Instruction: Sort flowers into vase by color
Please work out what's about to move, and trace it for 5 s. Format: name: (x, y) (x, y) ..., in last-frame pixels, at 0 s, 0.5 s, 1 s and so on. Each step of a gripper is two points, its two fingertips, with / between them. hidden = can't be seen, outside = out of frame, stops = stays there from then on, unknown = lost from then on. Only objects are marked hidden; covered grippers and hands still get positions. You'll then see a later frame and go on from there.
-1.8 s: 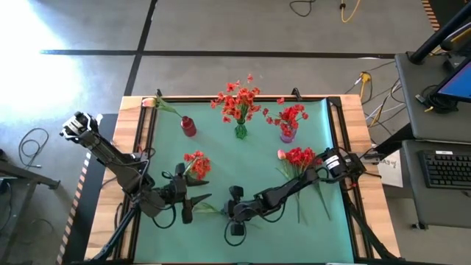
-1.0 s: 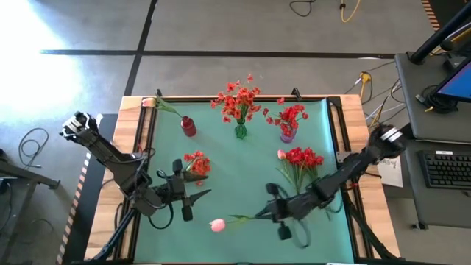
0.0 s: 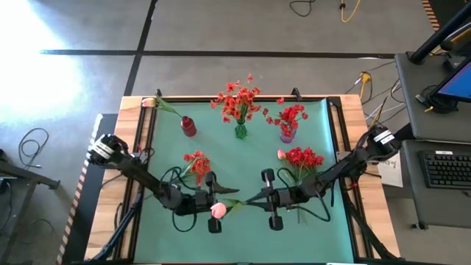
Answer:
pink tulip: (230, 207) (229, 204) (229, 197) (215, 168) (187, 120) (178, 98) (180, 95) (183, 95) (184, 99) (183, 101) (179, 105)
robot's left gripper: (239, 193)/(240, 204) (248, 198)/(248, 207) (247, 196)/(247, 196) (230, 168)/(230, 168) (189, 114)/(189, 114) (182, 92)/(182, 92) (181, 94)/(181, 94) (184, 95)/(184, 95) (185, 95)/(187, 96) (183, 96)/(187, 100) (173, 96)/(178, 101)
robot's right gripper: (246, 203)/(246, 203) (245, 202)/(245, 202) (246, 203)/(246, 199) (250, 194)/(250, 181) stops

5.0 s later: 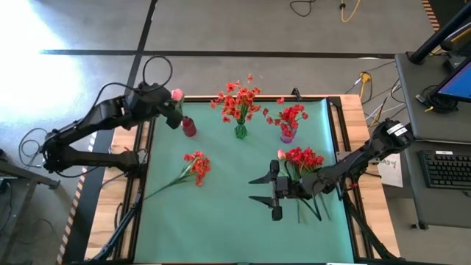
robot's left gripper: (173, 96)/(178, 101) (169, 94)/(177, 101) (173, 106)/(177, 115) (182, 145)/(184, 156) (169, 175)/(171, 185) (169, 182)/(172, 193) (180, 192)/(183, 202) (205, 223)/(205, 229) (189, 214)/(190, 217) (194, 208)/(195, 210) (195, 208)/(196, 210)
robot's right gripper: (249, 196)/(249, 184) (249, 196)/(249, 183) (260, 200)/(260, 189) (271, 203)/(272, 193) (278, 203)/(280, 194) (286, 198)/(290, 190) (291, 194)/(296, 187) (291, 195)/(296, 187) (285, 193)/(289, 185) (249, 180)/(250, 169) (268, 191)/(270, 180)

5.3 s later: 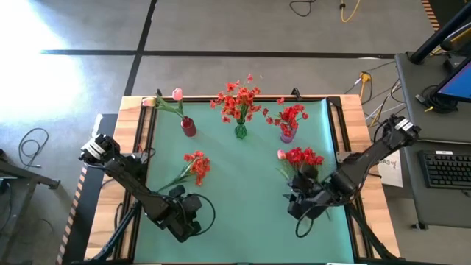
robot's left gripper: (197, 208)/(198, 210) (198, 208)/(199, 210) (198, 208)/(199, 210) (201, 211)/(202, 214) (202, 209)/(203, 212) (205, 207)/(206, 210) stops
robot's right gripper: (284, 195)/(288, 185) (286, 195)/(290, 185) (286, 195)/(290, 185) (287, 196)/(292, 188) (264, 192)/(266, 182) (288, 190)/(294, 183) stops

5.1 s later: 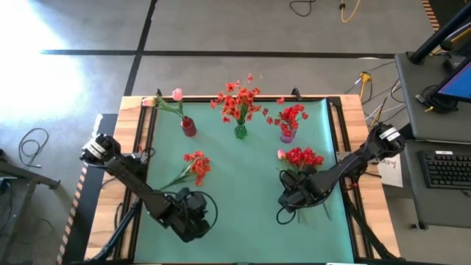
orange-red flower bunch: (188, 172) (187, 172) (186, 171) (185, 171) (188, 171) (209, 179) (239, 209) (247, 214) (249, 204) (250, 198) (251, 196)
robot's left gripper: (206, 210)/(208, 212) (182, 189)/(185, 191) (176, 177)/(182, 184) (175, 176)/(180, 182) (179, 179)/(181, 182) (195, 184)/(195, 184) (229, 208)/(229, 208) (241, 213)/(241, 213) (241, 203)/(241, 203) (245, 203)/(245, 203) (245, 201)/(245, 201)
robot's right gripper: (287, 189)/(293, 182) (287, 189)/(293, 182) (286, 190)/(292, 182) (286, 190)/(291, 182) (286, 190)/(291, 182) (286, 190)/(291, 182) (275, 214)/(276, 203) (258, 224)/(257, 211) (251, 224)/(248, 203) (241, 215)/(239, 196) (239, 210)/(238, 201)

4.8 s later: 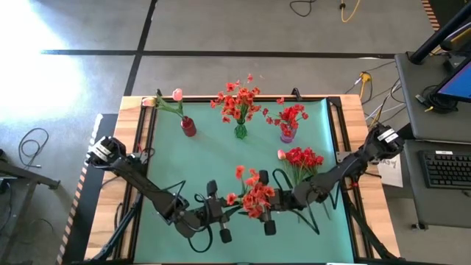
orange-red flower bunch: (250, 196) (251, 195) (250, 183) (243, 153) (251, 148) (254, 143) (255, 137) (257, 133) (266, 137) (271, 134) (266, 124)
robot's left gripper: (246, 203)/(246, 203) (244, 199)/(246, 203) (232, 202)/(234, 210) (210, 188)/(212, 194) (187, 194)/(189, 200) (177, 203)/(180, 209) (180, 199)/(183, 205) (169, 213)/(172, 218) (188, 208)/(191, 214) (225, 171)/(228, 177) (236, 168)/(238, 173)
robot's right gripper: (239, 212)/(238, 198) (239, 207)/(238, 204) (243, 186)/(243, 186) (237, 153)/(237, 153) (232, 149)/(232, 149) (225, 134)/(225, 134) (222, 132)/(222, 132) (252, 143)/(252, 143) (257, 146)/(257, 146) (254, 135)/(254, 134) (251, 127)/(251, 126)

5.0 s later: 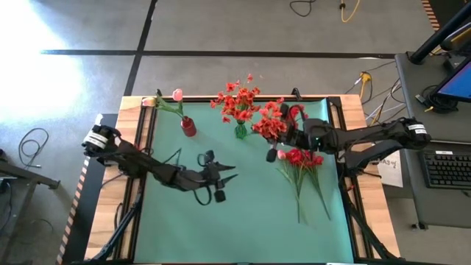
orange-red flower bunch: (266, 124) (264, 125) (265, 123) (264, 119) (264, 114) (264, 111) (266, 108) (266, 107) (262, 107) (251, 106) (247, 105)
robot's left gripper: (237, 168)/(238, 174) (231, 158)/(233, 163) (233, 140)/(239, 151) (232, 126)/(241, 136) (236, 123)/(245, 133) (236, 118)/(245, 128) (239, 117)/(248, 127) (239, 118)/(247, 127) stops
robot's right gripper: (251, 126)/(251, 126) (250, 129)/(250, 129) (250, 124)/(250, 124) (250, 124)/(250, 123) (251, 116)/(251, 116) (252, 113)/(252, 113) (253, 107)/(253, 107) (253, 106)/(253, 106) (249, 108)/(249, 108) (241, 107)/(241, 107) (239, 107)/(239, 107)

